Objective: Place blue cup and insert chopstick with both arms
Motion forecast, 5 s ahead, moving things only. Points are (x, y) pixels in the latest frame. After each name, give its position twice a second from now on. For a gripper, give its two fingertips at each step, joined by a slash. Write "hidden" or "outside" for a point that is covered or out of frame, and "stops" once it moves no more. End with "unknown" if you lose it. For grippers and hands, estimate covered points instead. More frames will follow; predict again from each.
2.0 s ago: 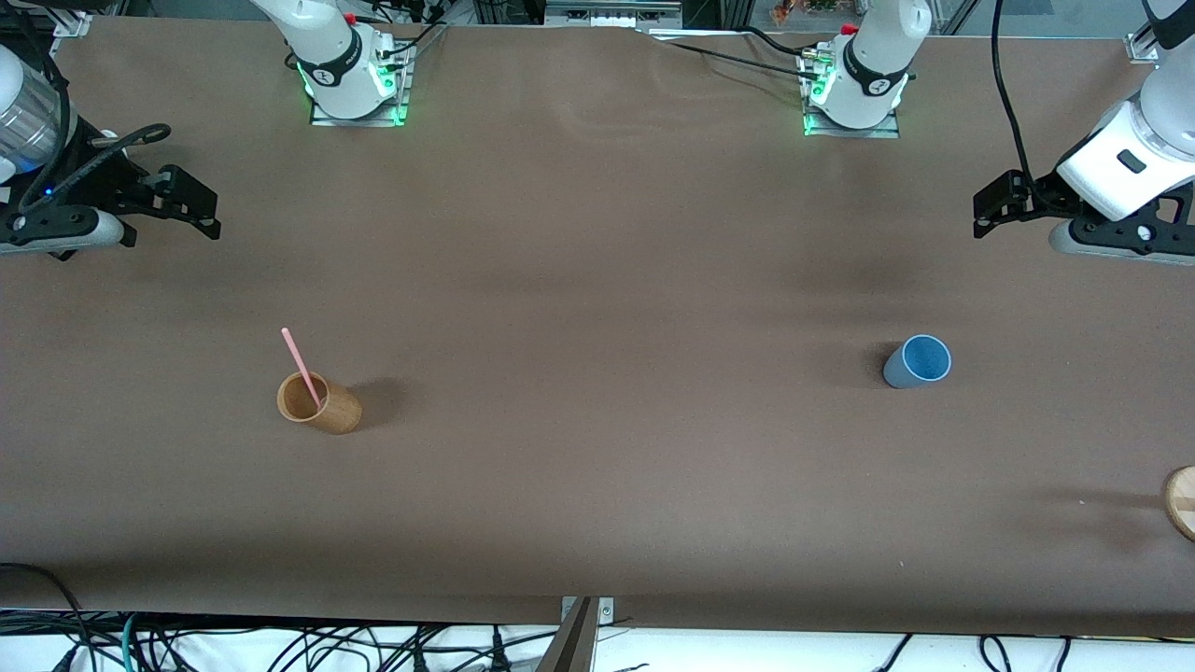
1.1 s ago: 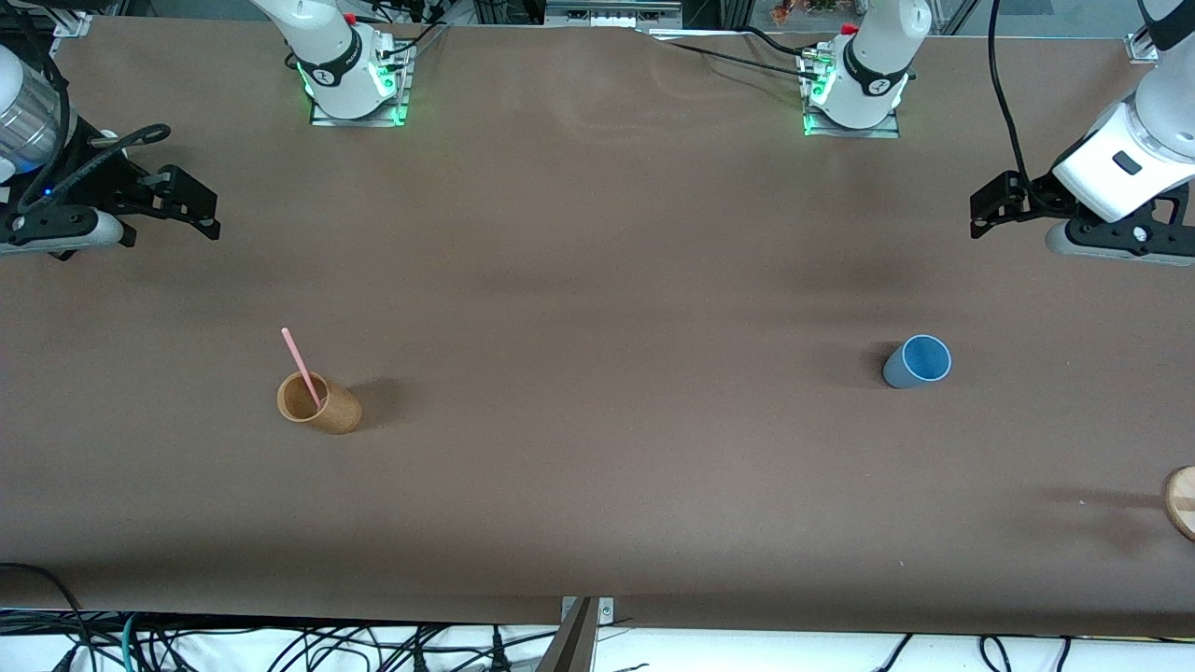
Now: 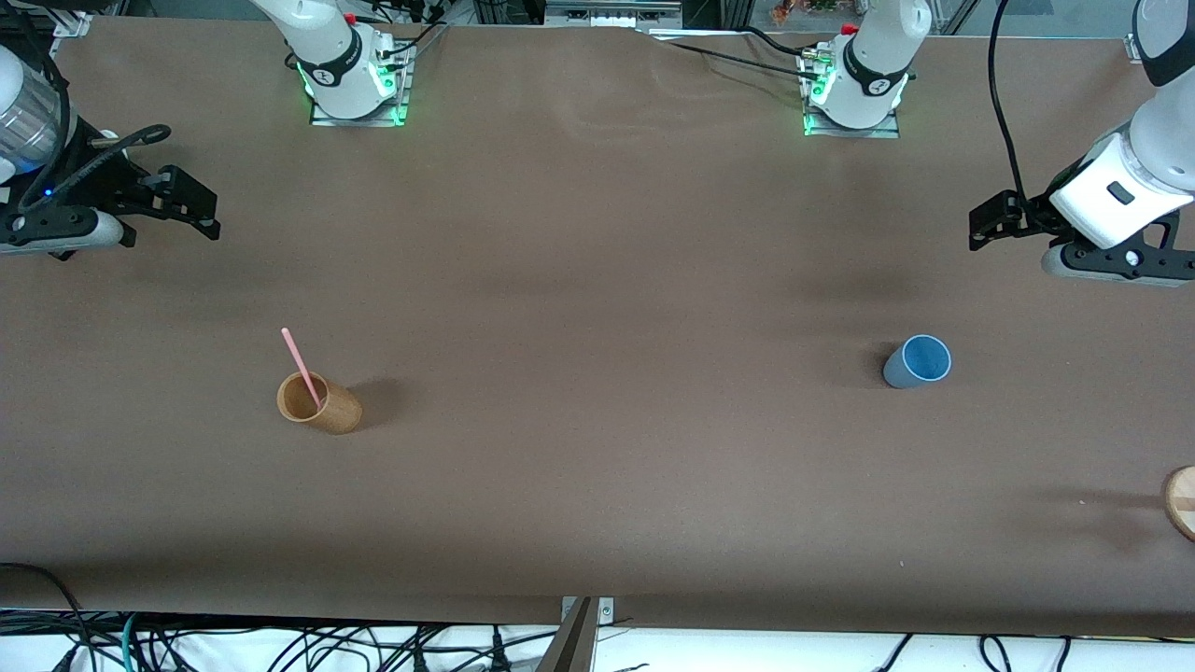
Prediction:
blue cup: (917, 362) (917, 362) (917, 362) (917, 362) (917, 362) (917, 362) (917, 362) (917, 362) (917, 362) (908, 365) (882, 376)
robot's left gripper: (974, 242)/(1048, 250) (968, 248)/(1040, 256) (963, 254)/(1033, 261) (962, 254)/(1032, 262) (963, 255)/(1034, 263) (981, 271)/(1051, 280) (965, 334)/(1023, 346) (951, 355)/(1003, 372) (918, 361)/(965, 378) (930, 381)/(944, 386) (929, 387)/(932, 388)
robot's right gripper: (136, 240)/(213, 234) (136, 240)/(213, 234) (136, 240)/(213, 234) (134, 240)/(211, 235) (129, 241)/(208, 232) (128, 240)/(206, 228) (151, 264)/(224, 251) (225, 354)/(285, 342) (263, 377)/(315, 365) (285, 367)/(315, 360) (298, 365)/(304, 364)

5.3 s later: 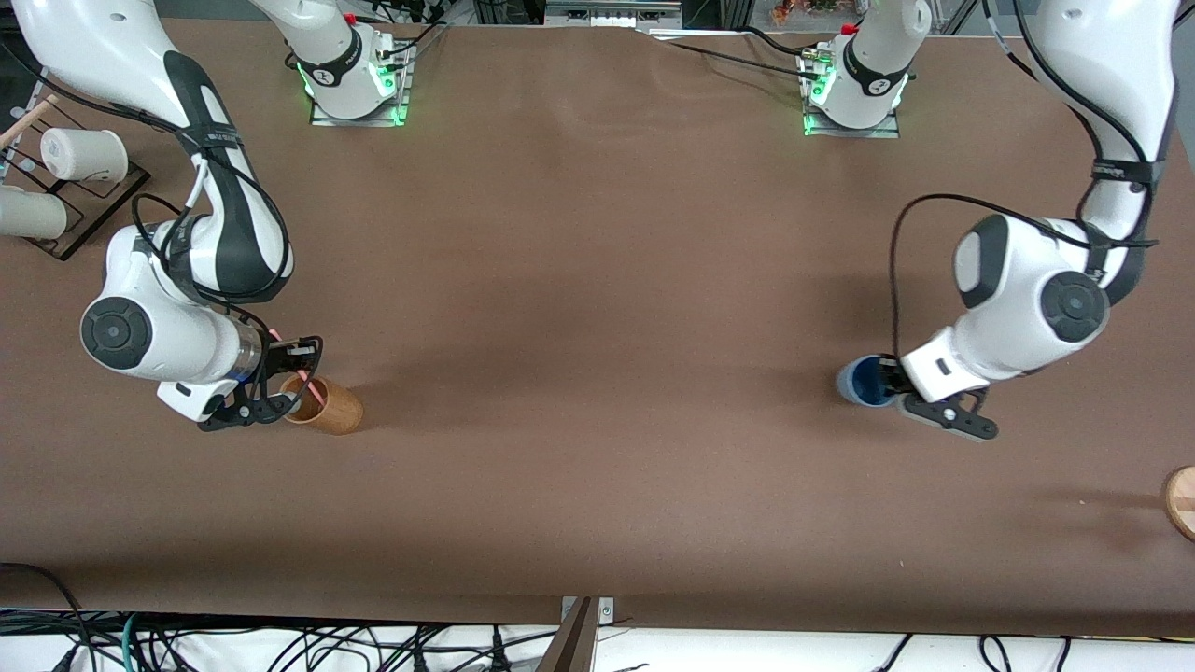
blue cup: (868, 381) (688, 332) (628, 328) (622, 321) stops
pink chopstick: (302, 375) (280, 354) (270, 307) (331, 290) (432, 273) (539, 255) (618, 248) (624, 267) (627, 284) stops
robot's left gripper: (886, 389)/(889, 390) (704, 331)/(707, 331) (640, 331)/(643, 331) (628, 320)/(664, 324) (753, 320)/(813, 317) (939, 292)/(1013, 297) (989, 249)/(1066, 250) stops
robot's right gripper: (298, 366)/(303, 365) (272, 342)/(277, 340) (252, 285)/(258, 284) (321, 273)/(327, 272) (423, 257)/(429, 257) (575, 225)/(581, 225) (618, 227)/(623, 228) (622, 241)/(627, 242) (599, 262)/(630, 269) (473, 298)/(534, 306) (245, 292)/(315, 280)

